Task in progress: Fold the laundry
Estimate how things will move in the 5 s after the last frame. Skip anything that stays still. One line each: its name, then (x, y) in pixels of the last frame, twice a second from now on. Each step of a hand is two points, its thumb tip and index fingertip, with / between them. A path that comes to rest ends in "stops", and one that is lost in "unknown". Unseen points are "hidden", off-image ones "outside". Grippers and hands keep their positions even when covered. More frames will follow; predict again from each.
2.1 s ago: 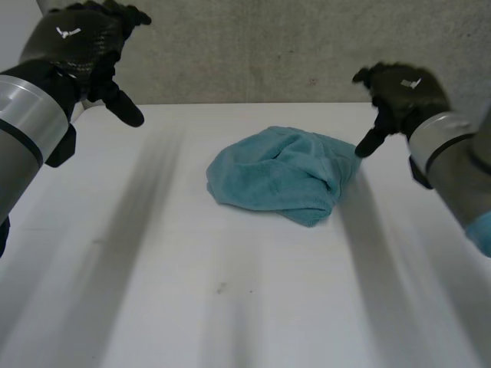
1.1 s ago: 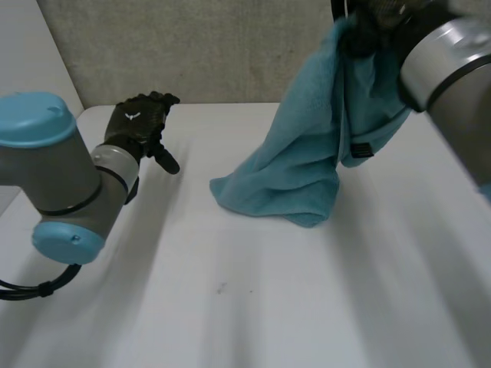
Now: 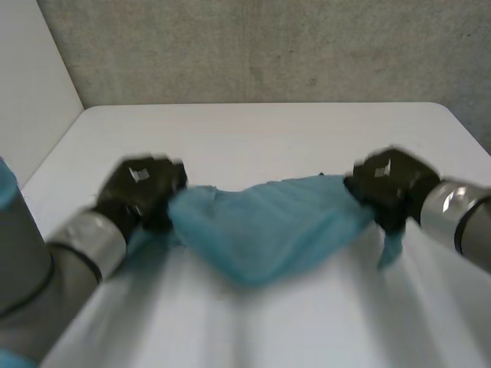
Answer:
teal towel: (267, 224) (261, 259) (265, 263) (269, 267) (262, 238) (213, 78) (224, 126) (244, 206) (246, 208) (250, 212) (258, 215)
left robot hand: (170, 222)/(184, 188) (150, 271)/(170, 192) (145, 277)/(160, 218) (140, 283)/(150, 244) (136, 287)/(142, 265) outside outside (128, 262)/(145, 201) (117, 243)/(138, 203) (128, 253)/(147, 225) (108, 226)/(124, 202)
right robot hand: (374, 215)/(351, 188) (358, 223)/(323, 160) (340, 219)/(310, 168) (322, 215)/(298, 175) (308, 212)/(288, 181) outside outside (412, 224)/(401, 197) (412, 237)/(397, 212) (411, 236)/(394, 211) (415, 214)/(394, 190)

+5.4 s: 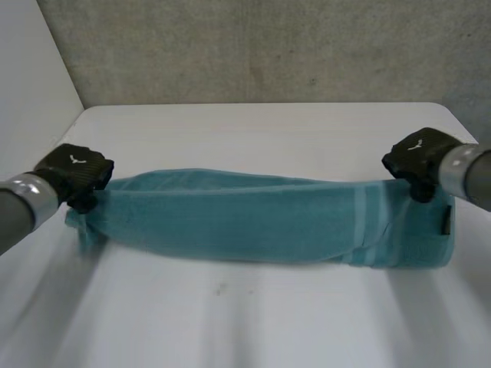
teal towel: (265, 219) (254, 195) (246, 179) (250, 193) (254, 206) (258, 212) (261, 197) (262, 199) (262, 199) (296, 202) (314, 201)
left robot hand: (91, 205)/(105, 184) (101, 207)/(117, 179) (105, 211)/(124, 177) (86, 224)/(108, 189) (67, 237)/(93, 201) (66, 229)/(92, 195) (110, 169)/(131, 132) (122, 173)/(143, 115) (136, 210)/(146, 141) (139, 218)/(147, 146) (136, 217)/(144, 145)
right robot hand: (418, 196)/(394, 173) (407, 203)/(386, 173) (403, 210)/(384, 176) (429, 222)/(406, 189) (456, 234)/(429, 203) (462, 223)/(436, 195) (413, 158)/(406, 121) (416, 168)/(412, 120) (432, 216)/(424, 187) outside (318, 141)/(292, 106)

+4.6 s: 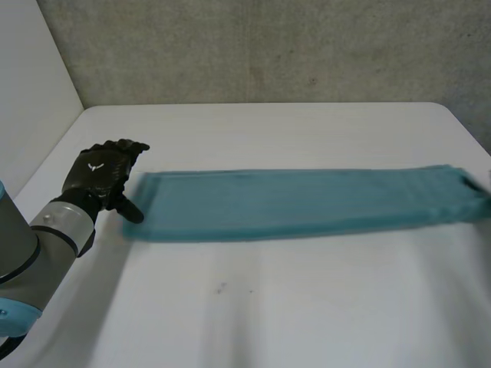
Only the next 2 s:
teal towel: (305, 203) (316, 201) (273, 208) (265, 209) (276, 210)
left robot hand: (139, 219)/(147, 146) (136, 217)/(143, 145) (155, 201)/(166, 128) (191, 197)/(207, 128) (183, 203)/(197, 134)
right robot hand: outside (318, 141)/(292, 106) (318, 183)/(299, 124) (346, 229)/(334, 190) (357, 192)/(347, 163)

